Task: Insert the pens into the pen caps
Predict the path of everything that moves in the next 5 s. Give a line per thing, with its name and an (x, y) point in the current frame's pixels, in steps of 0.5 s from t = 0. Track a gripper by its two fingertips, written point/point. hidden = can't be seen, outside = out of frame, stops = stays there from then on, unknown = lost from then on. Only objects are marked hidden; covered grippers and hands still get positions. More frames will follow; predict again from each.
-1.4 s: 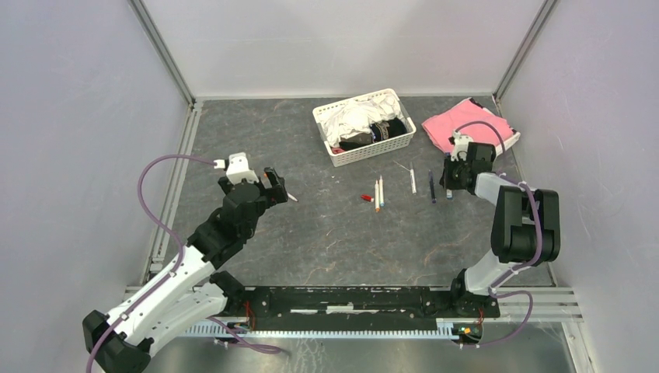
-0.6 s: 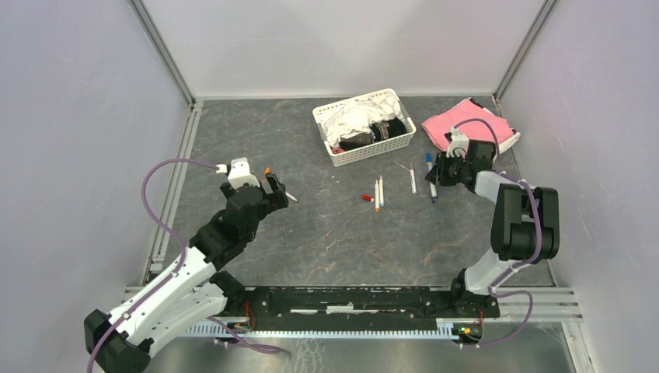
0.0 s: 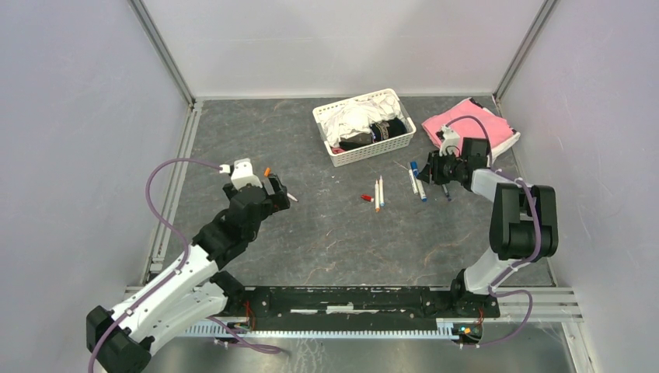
robot's left gripper: (256, 194)/(283, 187) (256, 193)/(284, 187) (244, 184)/(270, 176) (230, 174)/(256, 169) (232, 181)/(258, 178) stops
robot's right gripper: (418, 176)/(424, 175) (430, 171)/(438, 167) (426, 166)/(440, 155) (422, 169)/(436, 152) (421, 169)/(435, 152) (422, 169)/(437, 153) (430, 165)/(450, 151) (431, 170)/(451, 155) stops

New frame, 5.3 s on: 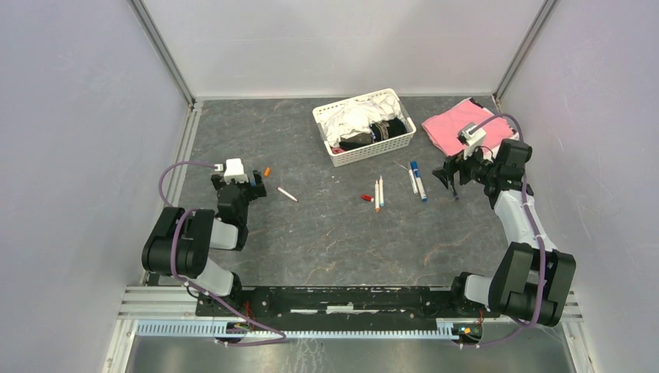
thin purple pen: (453, 185) (453, 185) (453, 185) (453, 185) (453, 185) (453, 185) (450, 181) (447, 176) (440, 173) (404, 181) (382, 188)
robot's left gripper: (232, 177)/(258, 174) (232, 177)/(258, 174) (232, 177)/(258, 174) (230, 176)/(256, 173) (214, 120)/(243, 113) (222, 153)/(251, 148) (229, 155)/(257, 151) (232, 154)/(259, 151) (280, 167)/(295, 164) (347, 187)/(358, 186) (369, 178)/(378, 177)
robot's right gripper: (434, 171)/(453, 157) (435, 172)/(453, 160) (435, 171)/(453, 158) (434, 171)/(451, 158) (449, 171)/(466, 162) (454, 178)/(467, 173) (450, 182)/(457, 179) (450, 179)/(450, 179) (443, 171)/(443, 171) (400, 178)/(400, 177) (379, 186)/(379, 186)

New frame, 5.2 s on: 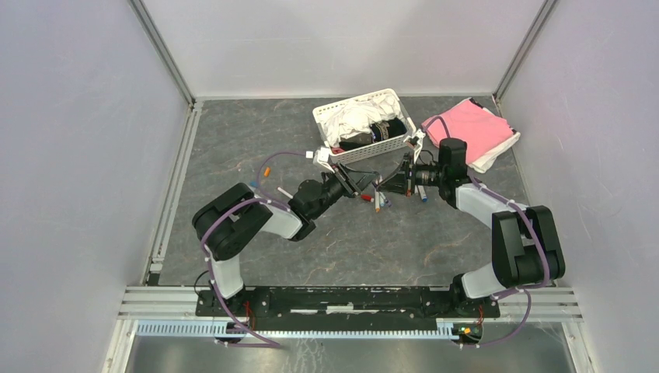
robot's left gripper: (374, 173)/(378, 172) (376, 173)/(377, 173) (375, 166)/(376, 166) (374, 167)/(375, 167) (377, 169)/(377, 169) (378, 170)/(378, 170) (378, 170)/(378, 170) (366, 174)/(373, 177) (298, 175)/(322, 173) (254, 186)/(265, 178) (238, 188)/(246, 181)
robot's right gripper: (377, 187)/(378, 187) (374, 192)/(375, 187) (367, 206)/(367, 197) (366, 208)/(365, 198) (365, 207)/(364, 195) (364, 201)/(364, 196) stops

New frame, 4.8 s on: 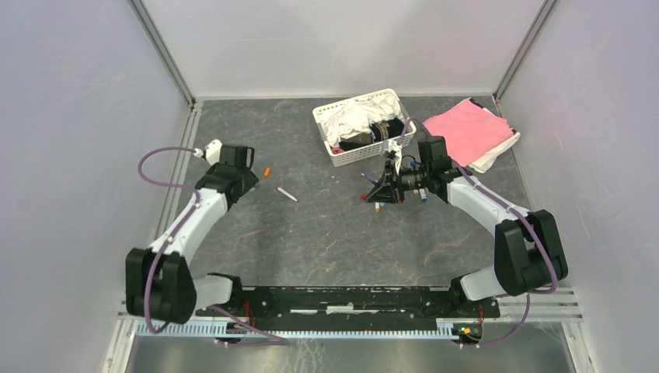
thin purple pen: (374, 182) (375, 183) (376, 182) (376, 182) (375, 185) (374, 188) (375, 191) (377, 189) (379, 188) (383, 187) (388, 184)
clear pen cap: hidden (249, 188) (249, 188) (249, 188) (250, 201) (261, 213) (285, 225) (300, 229) (313, 232) stops
robot's left gripper: (242, 186)/(250, 179) (240, 193)/(248, 185) (244, 192)/(250, 186) (245, 191)/(248, 188) (246, 200)/(248, 198) (259, 209)/(260, 208) (283, 222)/(284, 222) (291, 228)/(298, 228) (312, 231)/(314, 232) (314, 207)/(326, 211) (313, 225)/(322, 229)

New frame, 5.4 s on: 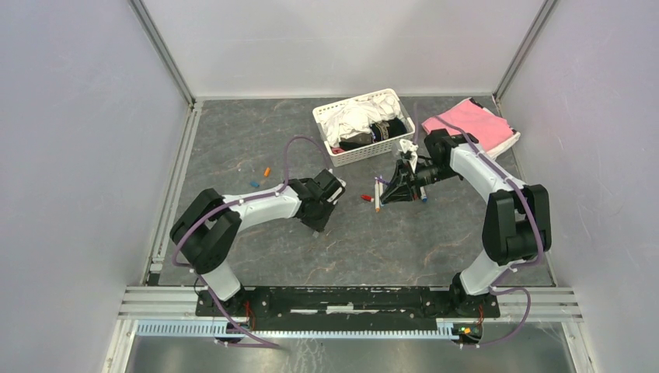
clear pen cap: (317, 232) hidden (314, 225) (315, 225) (317, 225) (318, 223) (320, 220) (321, 219) (321, 219) (319, 219) (313, 218)
robot's left gripper: (316, 227)/(320, 230) (321, 230)/(321, 230) (318, 208)/(324, 219) (314, 213)/(322, 211) (310, 228)/(320, 210) (314, 225)/(322, 209) (316, 224)/(320, 217) (301, 217)/(307, 211) (312, 225)/(320, 213) (316, 225)/(322, 215) (316, 223)/(318, 219)

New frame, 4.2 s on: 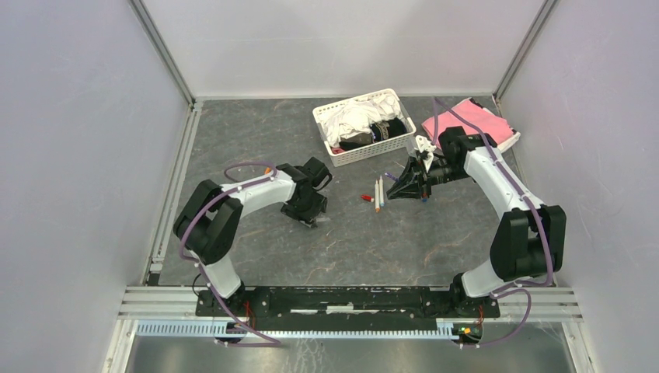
thin purple pen: (398, 180) (398, 180) (398, 180) (398, 180) (398, 180) (398, 180) (398, 180) (397, 182) (389, 191) (380, 199) (366, 201)
clear pen cap: (321, 219) (316, 218) (311, 217) (301, 215) (299, 215) (296, 217) (295, 217) (295, 216) hidden hidden hidden
robot's left gripper: (315, 225)/(322, 213) (317, 225)/(320, 219) (306, 216)/(308, 214) (284, 216)/(298, 207) (299, 219)/(304, 214) (297, 219)/(304, 213) (298, 218)/(302, 213) (297, 216)/(299, 213) (296, 213)/(297, 212) (296, 216)/(298, 215) (300, 220)/(302, 219)
robot's right gripper: (388, 195)/(387, 192) (388, 195)/(387, 192) (388, 195)/(387, 192) (387, 194)/(387, 192) (387, 194)/(387, 192) (387, 194)/(387, 192) (387, 194)/(387, 192) (387, 194)/(387, 192) (386, 195)/(386, 193) (367, 223)/(366, 222) (367, 225)/(367, 223)

